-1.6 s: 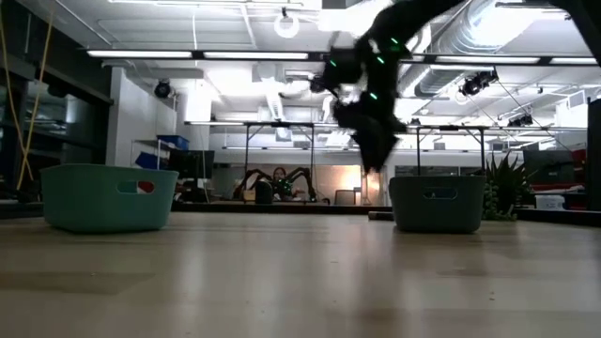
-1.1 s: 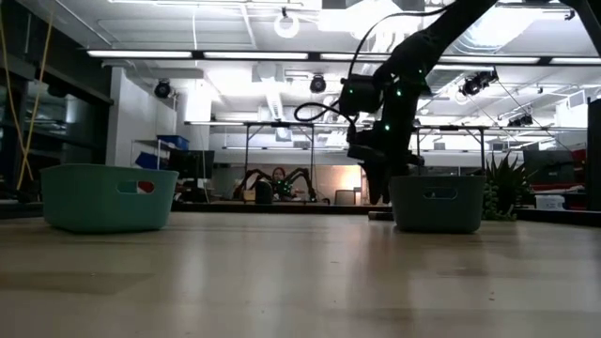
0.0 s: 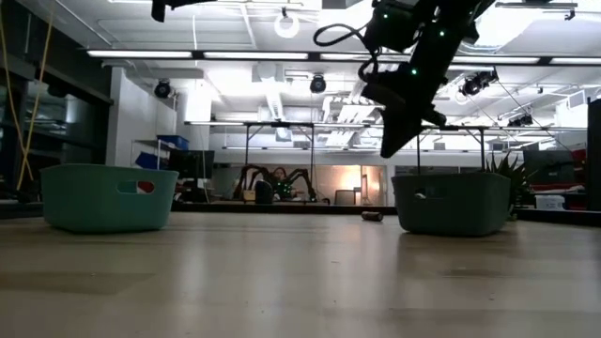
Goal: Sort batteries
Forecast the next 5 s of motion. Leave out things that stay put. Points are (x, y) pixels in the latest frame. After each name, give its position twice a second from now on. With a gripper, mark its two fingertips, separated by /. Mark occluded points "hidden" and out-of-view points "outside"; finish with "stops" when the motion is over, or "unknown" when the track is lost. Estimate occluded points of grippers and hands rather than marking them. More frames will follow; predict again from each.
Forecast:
dark cylindrical battery: (372, 216) (370, 216) (375, 201) (407, 120) hidden hidden hidden hidden hidden hidden hidden
mint green basket: (109, 198) (109, 198) (109, 198) (109, 198) (109, 198) (109, 198) (109, 198) (131, 199) (186, 200) (208, 201) (208, 201)
robot's left gripper: outside (223, 1)/outside (223, 1)/outside (218, 30)/(220, 11) (214, 85)/(216, 63) (163, 107)/(165, 91) outside (44, 206)/(44, 206) (159, 194)/(159, 194) (169, 198)/(169, 198) (157, 205)/(157, 205)
robot's right gripper: (385, 159)/(386, 159) (357, 199)/(372, 202) (378, 221)/(381, 220) (405, 122)/(407, 123) (445, 161)/(454, 163) (468, 148)/(480, 150) (465, 146)/(477, 148) (457, 147)/(470, 149) (450, 147)/(463, 148) (468, 112)/(478, 122) (571, 208)/(571, 208)

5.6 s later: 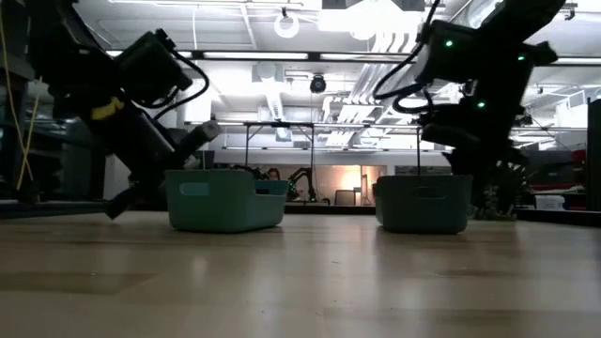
mint green basket: (226, 201) (234, 201) (238, 201) (254, 201) (296, 200) (322, 198) (321, 202) (319, 202) (314, 201) (311, 201) (308, 202)
dark grey basket: (423, 204) (408, 204) (402, 204) (399, 204) (397, 204) (402, 204) (403, 204) (400, 203) (393, 202) stops
robot's left gripper: (207, 221)/(207, 221) (244, 201)/(244, 201) (171, 217)/(171, 217) (194, 217)/(194, 217) (262, 213)/(262, 213) (284, 193)/(284, 193) (276, 201)/(276, 201) (276, 200)/(276, 200) (280, 192)/(280, 192) (262, 176)/(262, 176) (204, 86)/(204, 86)
robot's right gripper: (460, 209)/(460, 209) (415, 195)/(415, 195) (445, 208)/(445, 208) (467, 209)/(467, 209) (446, 200)/(446, 200) (445, 200)/(445, 200) (466, 208)/(466, 208) (454, 207)/(454, 207) (411, 194)/(411, 194) (435, 186)/(435, 186) (426, 107)/(426, 107)

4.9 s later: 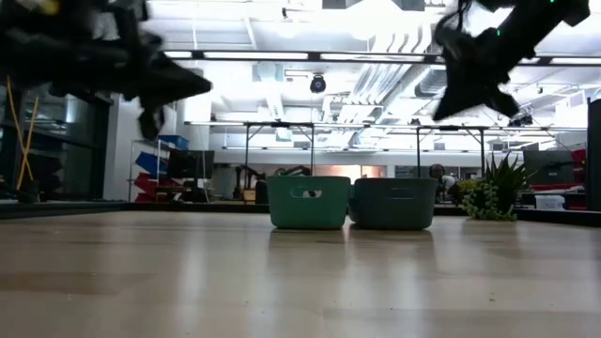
robot's left gripper: (220, 89)/(220, 89) (191, 87)/(191, 87) (191, 93)/(191, 93) (177, 68)/(177, 68) (154, 58)/(154, 58) (148, 77)/(148, 77) stops
robot's right gripper: (437, 126)/(437, 126) (429, 77)/(429, 77) (446, 75)/(446, 75) (453, 43)/(453, 43) (454, 94)/(454, 94) (474, 70)/(474, 70) (474, 74)/(474, 74) (474, 88)/(474, 88) stops

